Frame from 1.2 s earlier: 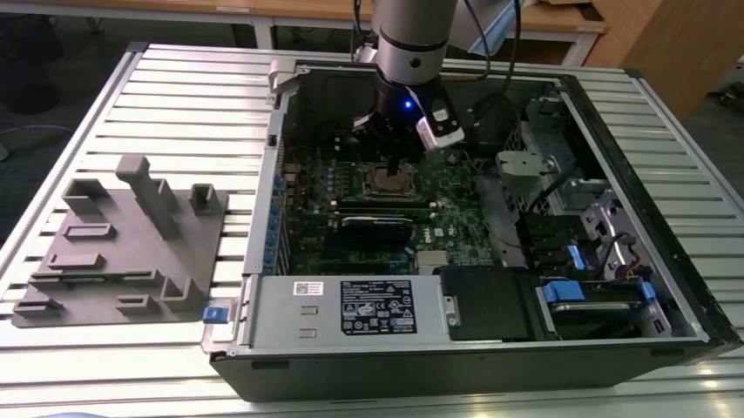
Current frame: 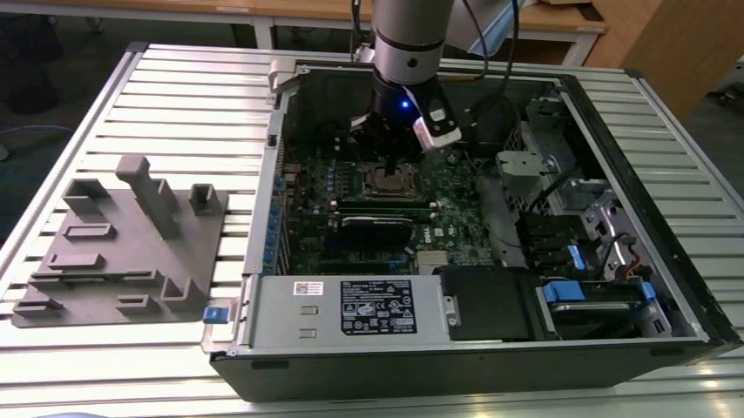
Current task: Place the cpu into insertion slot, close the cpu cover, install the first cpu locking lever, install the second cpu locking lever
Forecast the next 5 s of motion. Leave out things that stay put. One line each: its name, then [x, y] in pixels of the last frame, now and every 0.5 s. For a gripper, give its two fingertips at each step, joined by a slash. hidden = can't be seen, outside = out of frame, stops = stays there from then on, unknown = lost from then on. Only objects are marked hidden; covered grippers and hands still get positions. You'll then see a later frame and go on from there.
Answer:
gripper: [389, 178]/[389, 178] [390, 176]/[389, 176] [390, 172]/[390, 172] [391, 171]/[390, 171] [389, 171]/[389, 171] [382, 171]/[381, 171] [371, 171]/[370, 171] [363, 172]/[362, 172] [357, 172]/[357, 172] [357, 170]/[357, 170] [358, 165]/[357, 165]

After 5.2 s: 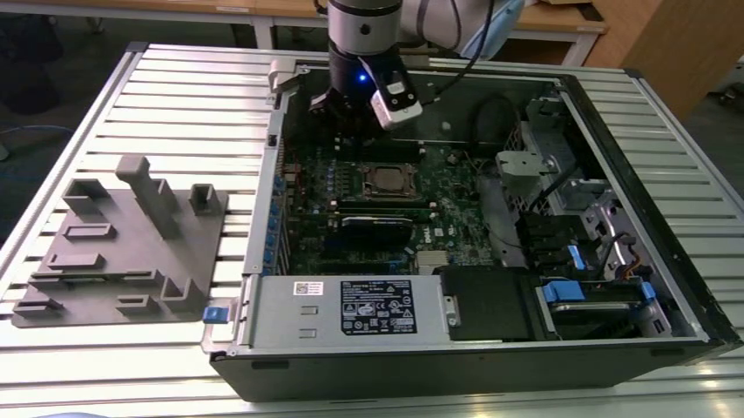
gripper: [358, 163]/[357, 163] [357, 163]/[356, 163] [349, 163]/[349, 163] [344, 163]/[343, 163] [341, 159]/[341, 159] [340, 154]/[340, 154] [340, 152]/[340, 152] [340, 151]/[339, 151] stops

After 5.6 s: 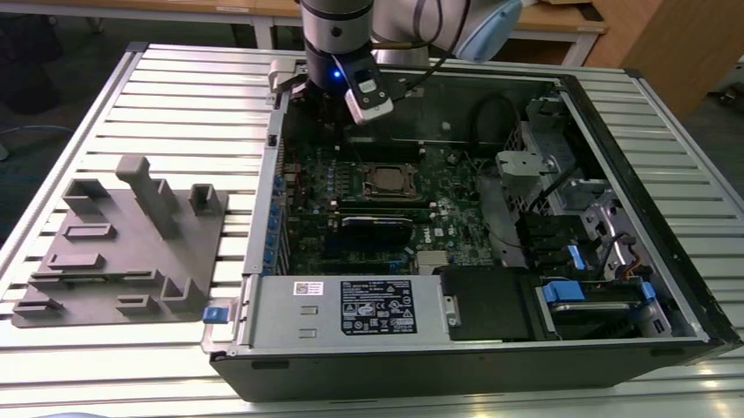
metal cpu locking lever: [356, 152] [357, 152] [360, 150] [364, 149] [369, 149] [373, 150] [377, 151] [381, 153] stops
gripper: [340, 146]/[339, 146] [343, 146]/[343, 146] [351, 146]/[350, 146] [358, 146]/[357, 146] [364, 146]/[363, 146] [367, 146]/[366, 146] [368, 147]/[367, 147] [374, 148]/[374, 148] [378, 153]/[378, 153] stops

